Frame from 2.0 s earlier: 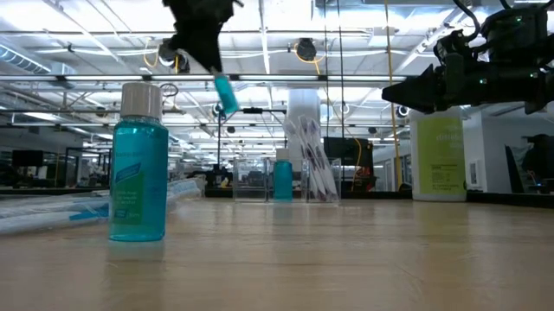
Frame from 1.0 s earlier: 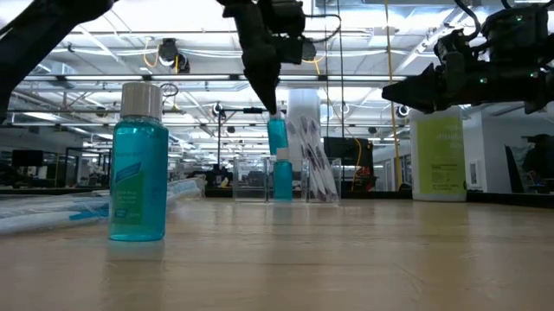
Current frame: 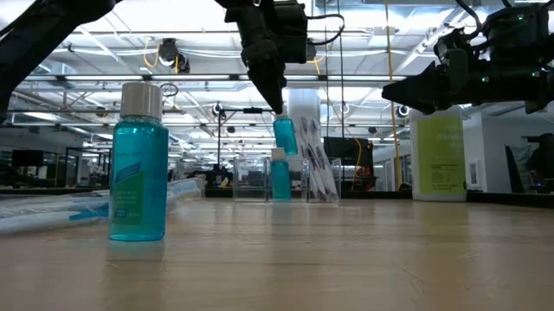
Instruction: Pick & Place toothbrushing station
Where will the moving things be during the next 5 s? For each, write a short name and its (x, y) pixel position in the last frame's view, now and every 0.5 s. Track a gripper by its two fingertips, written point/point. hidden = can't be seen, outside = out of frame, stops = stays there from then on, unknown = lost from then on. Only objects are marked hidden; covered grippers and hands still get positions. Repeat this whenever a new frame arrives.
small blue mouthwash bottle: (285, 132) (285, 147) (286, 161) (288, 174) (289, 175) stops
robot's left gripper: (282, 116)/(281, 113) (284, 141)/(282, 139) (286, 153)/(284, 152) (284, 155)/(283, 155) (283, 160)/(281, 159) (276, 158)/(275, 158) (268, 154)/(266, 158) (262, 100)/(261, 94) (242, 7)/outside outside (160, 43)/(93, 12)
robot's right gripper: (384, 88)/(383, 92) (384, 89)/(383, 93) (384, 89)/(383, 93) (384, 89)/(383, 93) (384, 89)/(383, 93) (384, 91)/(383, 95) (384, 91)/(383, 95) (384, 91)/(383, 95) (384, 89)/(383, 93) (385, 73)/(383, 77) (384, 85)/(383, 89)

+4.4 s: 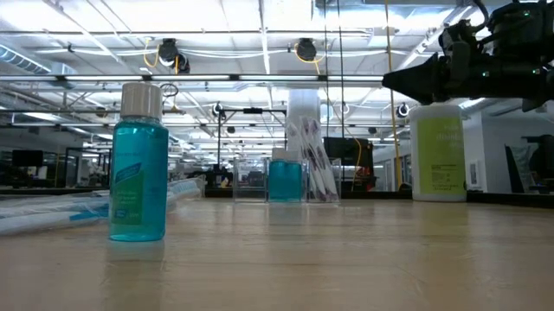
small blue mouthwash bottle: (139, 163) (139, 163) (139, 163) (142, 177) (149, 206) (151, 216) (136, 214) (129, 213) (136, 214) (169, 211) (187, 209)
robot's left gripper: outside (157, 34)/(95, 3) (193, 62)/(148, 41) (173, 95)/(126, 78) (170, 102)/(121, 86) (183, 174)/(159, 167) (201, 206)/(188, 209) (177, 158)/(153, 156) (96, 213)/(41, 216) (173, 217)/(122, 221) (205, 161)/(174, 162)
robot's right gripper: (384, 76)/(383, 80) (384, 85)/(383, 89) (385, 84)/(383, 88) (385, 85)/(383, 89) (385, 86)/(383, 90) (385, 89)/(383, 93) (385, 91)/(383, 96) (385, 92)/(383, 97) stops

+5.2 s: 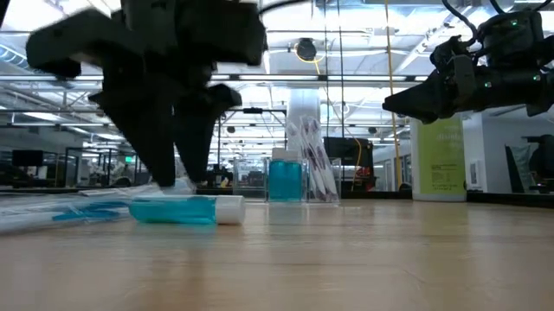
small blue mouthwash bottle: (187, 209) (193, 209) (196, 203) (232, 166) (273, 118) (316, 77) (335, 53) (337, 49) (337, 47) (338, 45) (335, 54)
robot's left gripper: (197, 181)/(166, 184) (200, 201)/(177, 206) (192, 236)/(162, 244) (225, 169)/(209, 169) (281, 135)/(267, 126) (333, 86)/(327, 80) (341, 52)/(336, 46) (341, 54)/(336, 47) (342, 51)/(336, 43) (346, 51)/(340, 37) (337, 45)/(334, 24)
robot's right gripper: (386, 98)/(384, 103) (386, 100)/(384, 104) (387, 101)/(385, 106) (386, 100)/(384, 104) (386, 98)/(384, 103) (389, 67)/(383, 75) (363, 83)/(358, 94) (330, 63)/(321, 78) (328, 61)/(322, 68) (328, 61)/(323, 67) (327, 70)/(322, 75)

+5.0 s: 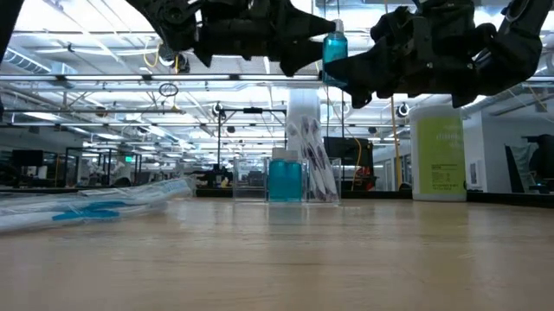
small blue mouthwash bottle: (335, 54) (332, 74) (332, 87) (332, 89) (332, 89) (332, 89) (323, 79) (298, 95) (292, 112) (294, 123) (297, 120)
robot's left gripper: (337, 45)/(334, 24) (305, 66)/(310, 55) (325, 58)/(325, 48) (330, 69)/(333, 57) (330, 78)/(334, 65) (331, 74)/(333, 65) (325, 64)/(326, 59) (294, 74)/(296, 71) (294, 98)/(295, 96) (296, 105)/(295, 103) (300, 101)/(298, 100)
robot's right gripper: (327, 70)/(322, 75) (323, 94)/(321, 98) (325, 104)/(323, 107) (325, 109)/(323, 112) (325, 110)/(324, 113) (325, 110)/(324, 113) (325, 109)/(323, 113) (337, 92)/(334, 101) (366, 68)/(361, 79) stops

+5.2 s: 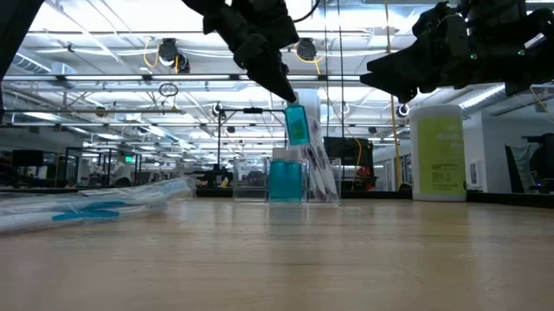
small blue mouthwash bottle: (296, 120) (295, 131) (295, 133) (294, 136) (294, 136) (293, 136) (289, 137) (291, 144) (292, 151) (294, 160) (295, 169)
robot's left gripper: (298, 102)/(296, 100) (298, 113)/(295, 111) (296, 120)/(294, 118) (293, 123)/(290, 121) (292, 124)/(289, 122) (292, 124)/(290, 121) (290, 119)/(288, 117) (292, 117)/(290, 115) (294, 131)/(293, 129) (296, 143)/(294, 141) (297, 157)/(296, 154)

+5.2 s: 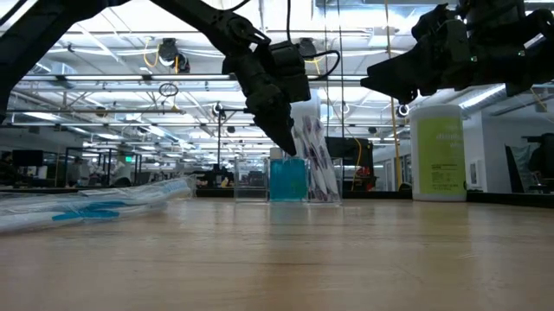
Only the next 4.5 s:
robot's left gripper: (298, 157)/(296, 155) (296, 159)/(295, 156) (297, 165)/(296, 163) (295, 168)/(294, 165) (293, 164)/(292, 162) (296, 146)/(295, 141) (277, 66)/(272, 54) (185, 118)/(187, 108) (122, 185)/(139, 179) (136, 202)/(154, 195)
robot's right gripper: (368, 71)/(362, 81) (368, 71)/(362, 81) (368, 71)/(362, 81) (368, 71)/(362, 81) (368, 71)/(362, 81) (368, 71)/(362, 81) (368, 72)/(362, 81) (369, 73)/(363, 83) (368, 65)/(362, 74) (367, 59)/(362, 67)

